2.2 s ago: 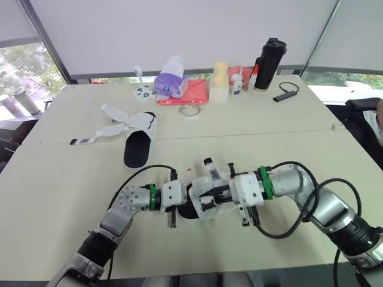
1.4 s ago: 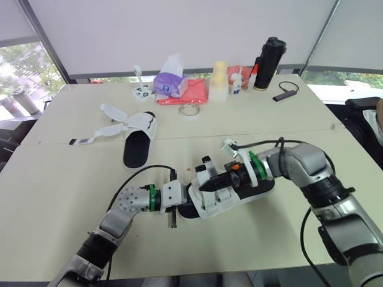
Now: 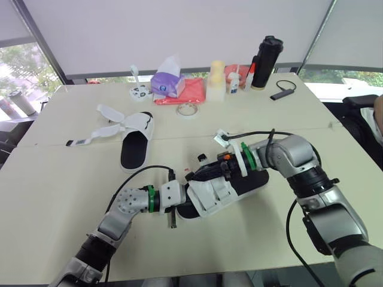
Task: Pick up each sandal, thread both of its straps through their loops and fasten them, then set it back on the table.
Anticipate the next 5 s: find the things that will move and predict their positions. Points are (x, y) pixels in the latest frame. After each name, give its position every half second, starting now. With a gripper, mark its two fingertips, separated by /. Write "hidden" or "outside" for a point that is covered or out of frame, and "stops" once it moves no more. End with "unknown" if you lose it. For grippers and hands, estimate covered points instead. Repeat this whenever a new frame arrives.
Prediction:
right gripper: (190, 178)/(193, 179) (188, 181)/(191, 183) (184, 179)/(187, 181) (187, 171)/(190, 173) (188, 167)/(189, 175) (189, 162)/(188, 177) (190, 155)/(188, 173) (208, 144)/(204, 159) (239, 162)/(237, 167) (226, 181)/(231, 184) (212, 185)/(219, 189)

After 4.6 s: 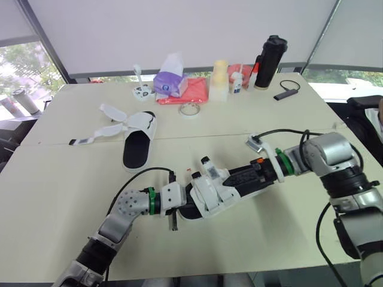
white sandal with black sole: (225, 191) (225, 191) (224, 190) (228, 187) (266, 154) (286, 139) (285, 139) (283, 140) (285, 141) (287, 141) (289, 142)
left gripper: (202, 202)/(202, 207) (201, 203)/(200, 207) (200, 203)/(200, 208) (182, 191)/(179, 195) (185, 180)/(182, 183) (187, 177)/(183, 180) (188, 179)/(184, 182) (189, 179)/(184, 182) (185, 169)/(180, 173) (169, 148)/(165, 153) (143, 132)/(140, 138)
right gripper: (223, 183)/(228, 186) (210, 186)/(217, 190) (206, 188)/(212, 191) (212, 182)/(217, 186) (254, 138)/(257, 143) (278, 118)/(279, 123) (279, 112)/(279, 121) (271, 113)/(274, 123) (259, 133)/(259, 142) (246, 137)/(233, 162) (229, 135)/(220, 162)

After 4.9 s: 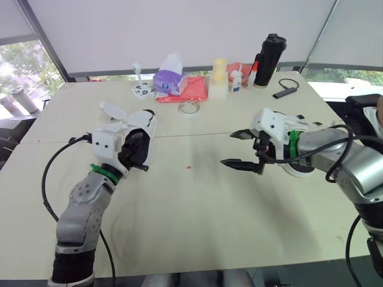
white sandal with black sole: (138, 138) (138, 137) (139, 137) (140, 136) (139, 136) (140, 136) (144, 138) (168, 167) (190, 198) (186, 205) (189, 206)
left gripper: (144, 133)/(140, 139) (139, 125)/(141, 134) (135, 116)/(142, 128) (132, 109)/(142, 124) (133, 109)/(140, 122) (136, 114)/(140, 122) (142, 119)/(143, 123) (174, 149)/(173, 152) (204, 182)/(200, 184) (199, 192)/(195, 193) (200, 191)/(196, 192)
right gripper: (230, 135)/(220, 161) (228, 137)/(218, 163) (226, 139)/(216, 164) (225, 139)/(214, 164) (225, 139)/(214, 164) (226, 139)/(214, 163) (227, 140)/(215, 165) (237, 147)/(230, 172) (247, 157)/(244, 181) (244, 168)/(240, 192) (243, 168)/(237, 191)

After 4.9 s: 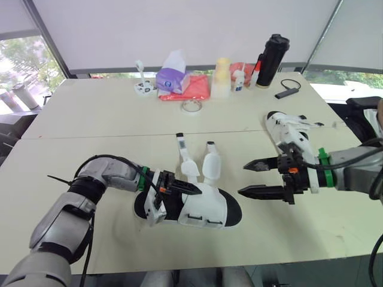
left gripper: (202, 193)/(198, 194) (192, 185)/(189, 187) (183, 177)/(179, 180) (175, 170)/(172, 174) (176, 165)/(173, 169) (176, 160)/(173, 164) (179, 155)/(176, 158) (187, 153)/(180, 159) (194, 150)/(183, 161) (196, 145)/(186, 157) (192, 149)/(188, 153)
right gripper: (243, 167)/(238, 191) (243, 168)/(237, 192) (243, 170)/(237, 193) (241, 173)/(236, 194) (235, 186)/(232, 201) (229, 199)/(228, 207) (225, 204)/(226, 210) (224, 205)/(225, 210) (225, 206)/(226, 212) (226, 209)/(227, 214) (225, 212)/(226, 217)

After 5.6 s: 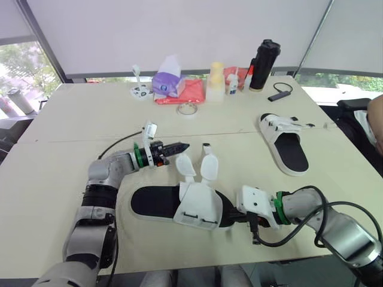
left gripper: (190, 145)/(186, 148) (190, 166)/(186, 170) (190, 188)/(186, 192) (193, 202)/(189, 205) (199, 205)/(189, 214) (196, 203)/(178, 224) (168, 164)/(159, 195) (171, 190)/(162, 221) (176, 212)/(166, 243) (183, 215)/(176, 250) (184, 224)/(175, 262)

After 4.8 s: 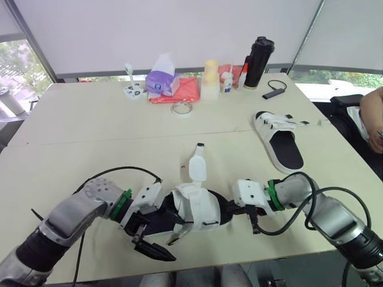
left gripper: (185, 222)/(176, 260) (182, 225)/(174, 266) (185, 225)/(179, 256) (190, 224)/(184, 242) (194, 223)/(190, 228) (191, 201)/(188, 205) (197, 187)/(193, 191) (200, 185)/(195, 189) (205, 190)/(201, 194) (204, 194)/(199, 198) (202, 191)/(198, 195)

